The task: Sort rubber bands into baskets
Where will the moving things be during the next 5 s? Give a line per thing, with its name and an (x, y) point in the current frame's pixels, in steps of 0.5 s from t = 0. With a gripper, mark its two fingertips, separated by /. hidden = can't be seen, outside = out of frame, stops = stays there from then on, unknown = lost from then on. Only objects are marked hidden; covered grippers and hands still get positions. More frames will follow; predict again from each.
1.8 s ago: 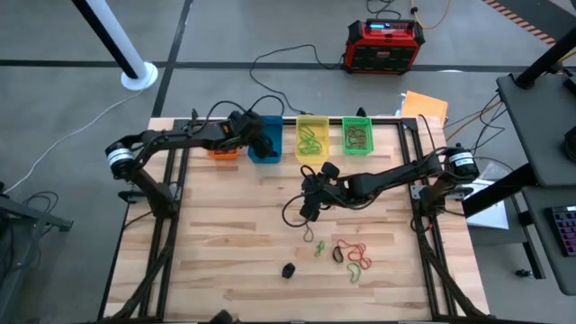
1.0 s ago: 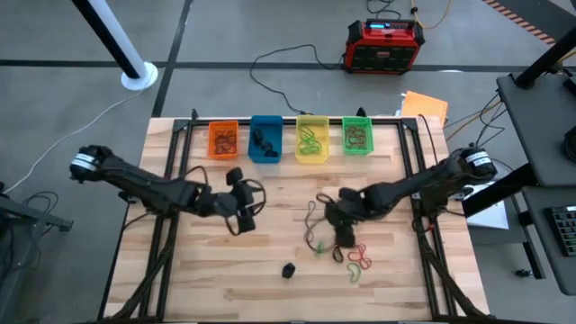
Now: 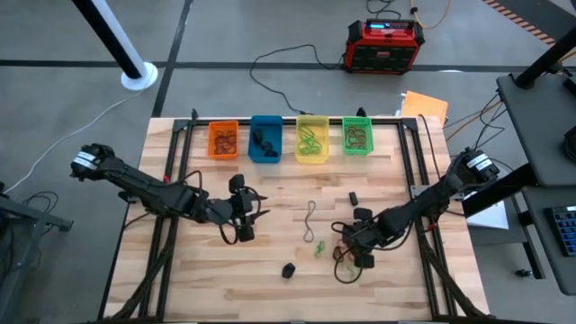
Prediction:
robot's right gripper: (352, 247)/(352, 239) (353, 241)/(353, 240) (337, 224)/(337, 224) (325, 212)/(325, 212) (363, 228)/(363, 228) (380, 252)/(380, 252) (364, 249)/(364, 247) (345, 243)/(345, 233) (344, 240)/(344, 236) (329, 227)/(329, 227) (333, 234)/(333, 232)

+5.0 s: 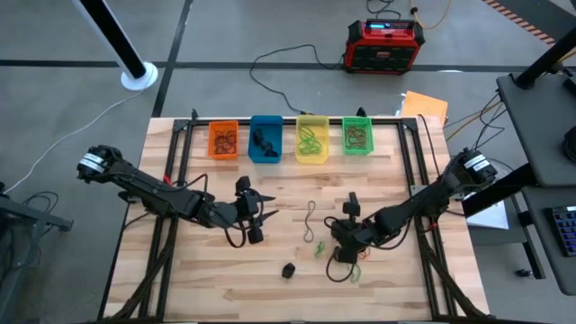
red rubber band: (357, 249) (356, 249) (356, 249) (335, 236) (309, 223) (296, 217) (285, 217) (278, 215) (275, 231) (271, 242) (269, 235)
robot's left gripper: (275, 199)/(278, 210) (275, 199)/(278, 210) (275, 200)/(278, 210) (281, 204)/(283, 215) (281, 208)/(283, 219) (281, 200)/(285, 213) (284, 204)/(287, 224) (280, 210)/(282, 223) (280, 223)/(280, 223) (272, 234)/(272, 234) (263, 214)/(263, 214)
robot's right gripper: (333, 234)/(333, 232) (335, 240)/(337, 228) (335, 236)/(336, 236) (323, 226)/(323, 226) (306, 216)/(306, 216) (293, 212)/(293, 212) (281, 213)/(281, 213) (276, 209)/(276, 209) (276, 204)/(276, 204) (278, 212)/(278, 204) (278, 213)/(278, 200)

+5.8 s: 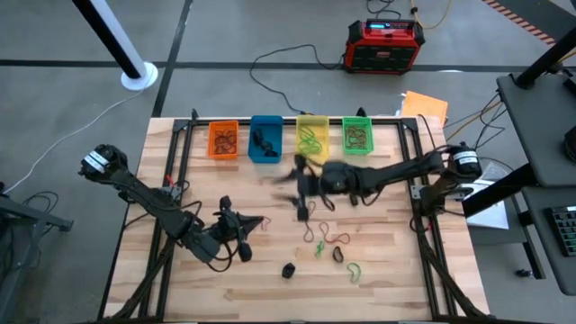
red rubber band: (265, 223) (263, 223) (263, 220) (266, 215) (261, 214) (256, 207) (260, 191) (261, 187) hidden hidden hidden
robot's left gripper: (263, 218)/(263, 218) (262, 218)/(262, 218) (264, 215)/(264, 215) (263, 210)/(263, 210) (261, 215)/(261, 215) (255, 203)/(255, 203) (260, 184)/(260, 184) (260, 181)/(260, 181) (258, 172)/(260, 176) (251, 154)/(259, 164) (249, 162)/(257, 173)
robot's right gripper: (272, 191)/(272, 180) (274, 173)/(274, 165) (283, 177)/(283, 172) (285, 199)/(285, 194) (284, 198)/(284, 192) (284, 207)/(282, 194) (264, 205)/(264, 188) (253, 196)/(254, 188) (259, 183)/(259, 183) (289, 156)/(289, 156) (349, 128)/(349, 128)

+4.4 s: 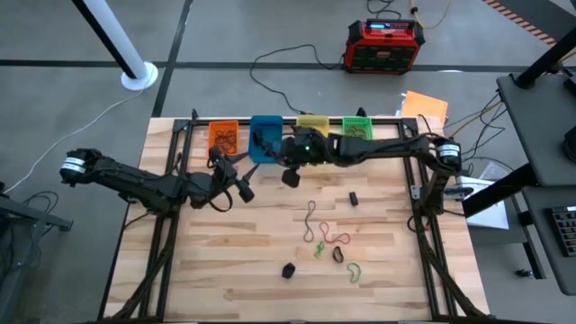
small black band: (354, 198) (354, 198) (354, 198) (354, 198) (354, 198) hidden hidden hidden (284, 152) (275, 149) (262, 144)
robot's left gripper: (251, 153)/(259, 163) (250, 161)/(258, 172) (248, 164)/(256, 174) (250, 169)/(258, 179) (259, 186)/(262, 198) (260, 186)/(264, 198) (266, 181)/(269, 195) (269, 179)/(272, 193) (273, 184)/(275, 198) (255, 171)/(258, 185) (252, 173)/(255, 186)
robot's right gripper: (276, 159)/(276, 159) (343, 130)/(343, 130) (355, 132)/(355, 132) (352, 133)/(357, 129) (331, 163)/(334, 158) (349, 198)/(354, 192) (350, 203)/(356, 197) (353, 200)/(354, 200) (298, 178)/(298, 178) (272, 130)/(272, 130) (263, 130)/(265, 127)

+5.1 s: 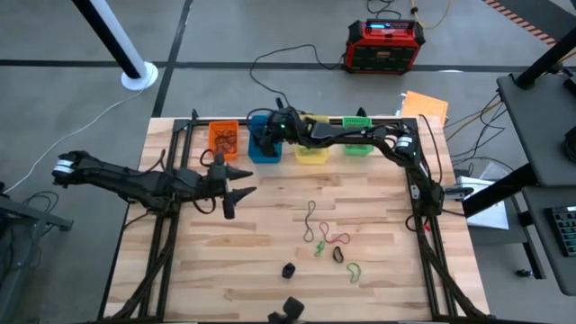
red rubber band: (335, 234) (335, 234) (335, 234) (335, 234) (335, 234) (335, 234) (335, 234) (335, 234) (323, 224) (309, 207) (332, 159)
robot's left gripper: (253, 174)/(256, 187) (251, 184)/(254, 196) (259, 197)/(261, 211) (257, 193)/(258, 207) (256, 193)/(257, 207) (256, 186)/(259, 200) (258, 187)/(261, 200) (261, 187)/(264, 200) (265, 186)/(268, 200) (274, 195)/(275, 210) (272, 188)/(274, 203)
robot's right gripper: (263, 130)/(266, 126) (278, 156)/(281, 149) (320, 209)/(319, 201) (313, 216)/(313, 206) (323, 220)/(324, 210) (330, 228)/(330, 218) (324, 229)/(325, 219) (324, 227)/(324, 226) (315, 213)/(315, 213) (308, 199)/(308, 199) (321, 152)/(321, 152)

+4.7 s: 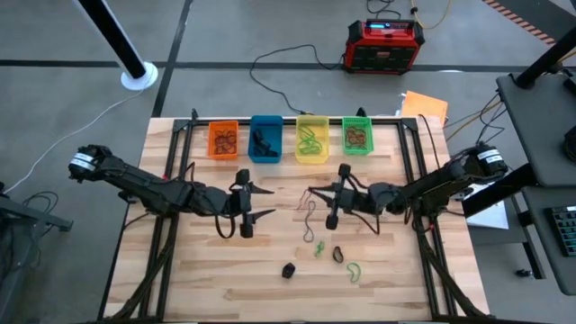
red rubber band: (304, 199) (350, 133) hidden hidden hidden (356, 138) stops
robot's left gripper: (274, 194)/(275, 209) (270, 184)/(273, 199) (271, 184)/(274, 199) (271, 184)/(274, 199) (270, 185)/(273, 200) (268, 187)/(270, 201) (267, 194)/(268, 209) (264, 196)/(265, 210) stops
robot's right gripper: (308, 189)/(308, 189) (339, 128)/(339, 128) (356, 116)/(356, 116) (356, 122)/(356, 122) (345, 129)/(349, 128) (322, 206)/(322, 202) (323, 221)/(323, 215) (321, 242)/(321, 231) (343, 252)/(347, 243) (336, 259)/(344, 249) (332, 265)/(341, 255)

